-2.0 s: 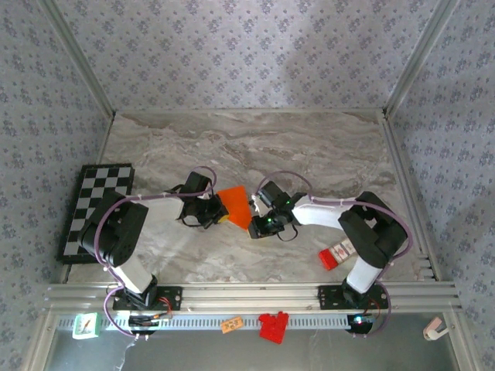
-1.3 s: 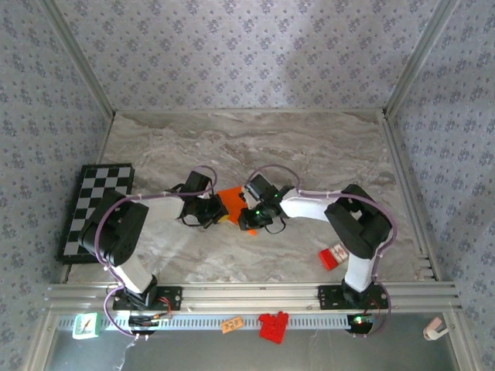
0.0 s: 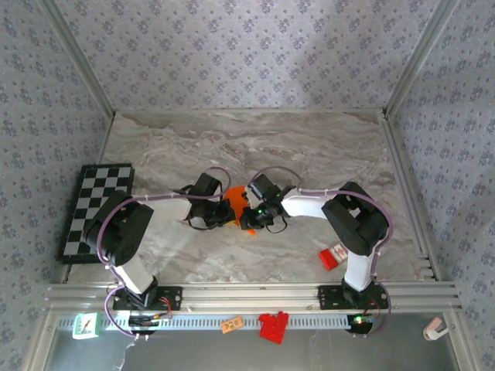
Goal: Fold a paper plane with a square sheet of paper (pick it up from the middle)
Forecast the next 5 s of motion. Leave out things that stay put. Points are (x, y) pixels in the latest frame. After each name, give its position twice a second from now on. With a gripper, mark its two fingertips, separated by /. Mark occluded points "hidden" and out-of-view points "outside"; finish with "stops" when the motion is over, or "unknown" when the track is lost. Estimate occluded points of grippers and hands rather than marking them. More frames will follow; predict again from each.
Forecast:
robot's left gripper: (234, 220)/(234, 220) (234, 220)/(234, 220) (234, 220)/(235, 220) (234, 220)/(234, 220) (214, 210)/(216, 209) (209, 205)/(214, 200) (219, 213)/(225, 206) (221, 216)/(227, 209) (224, 215)/(227, 211) (227, 210)/(230, 207) (228, 208)/(229, 206)
robot's right gripper: (242, 228)/(244, 228) (251, 236)/(253, 236) (253, 229)/(255, 228) (248, 232)/(250, 231) (247, 229)/(249, 229) (242, 218)/(247, 217) (240, 215)/(246, 214) (244, 217)/(249, 216) stops

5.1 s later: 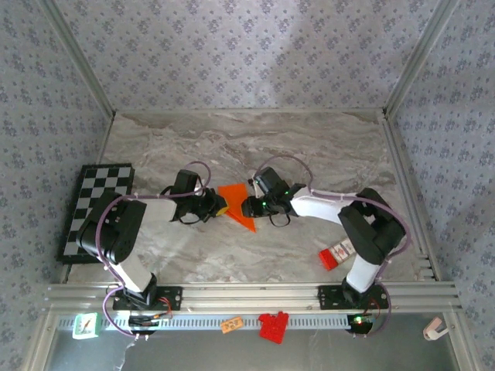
robot's left gripper: (228, 207)/(228, 207) (227, 205)/(227, 205) (227, 207)/(227, 207) (227, 207)/(227, 207) (225, 208)/(227, 206) (213, 202)/(218, 195) (220, 212)/(223, 208) (229, 208)/(231, 205) (230, 211)/(234, 207) (231, 211)/(237, 205) (231, 211)/(238, 205)
robot's right gripper: (244, 211)/(252, 210) (238, 216)/(248, 211) (238, 220)/(246, 215) (242, 222)/(249, 218) stops

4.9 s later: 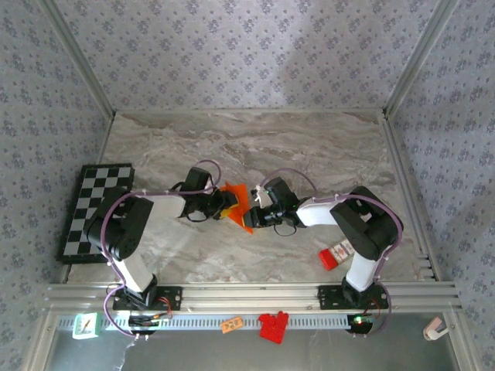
robot's left gripper: (231, 211)/(238, 204) (230, 212)/(238, 205) (230, 213)/(239, 205) (230, 213)/(239, 205) (230, 213)/(239, 205) (230, 213)/(239, 205) (229, 212)/(239, 204) (230, 203)/(235, 199) (238, 203)/(240, 202) stops

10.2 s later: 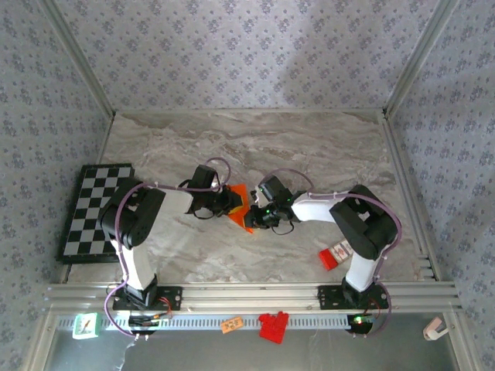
robot's right gripper: (245, 225)/(248, 225) (244, 224)/(248, 225) (246, 218)/(248, 218) (245, 225)/(247, 225) (246, 230)/(249, 231) (247, 229)/(250, 229) (249, 236)/(252, 236) (246, 222)/(248, 222) (247, 226)/(248, 226) (251, 229)/(253, 229) (252, 229)/(253, 229)

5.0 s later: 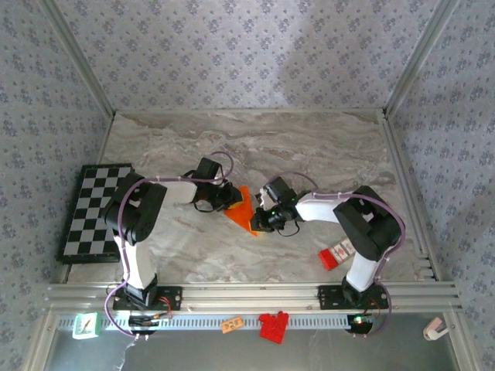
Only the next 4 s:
robot's left gripper: (240, 203)/(242, 201) (239, 202)/(241, 201) (239, 202)/(241, 201) (240, 199)/(244, 196) (242, 209)/(244, 207) (237, 202)/(240, 201) (220, 184)/(222, 183) (228, 182)/(230, 181) (233, 198)/(234, 197)
robot's right gripper: (252, 229)/(253, 229) (246, 215)/(248, 215) stops

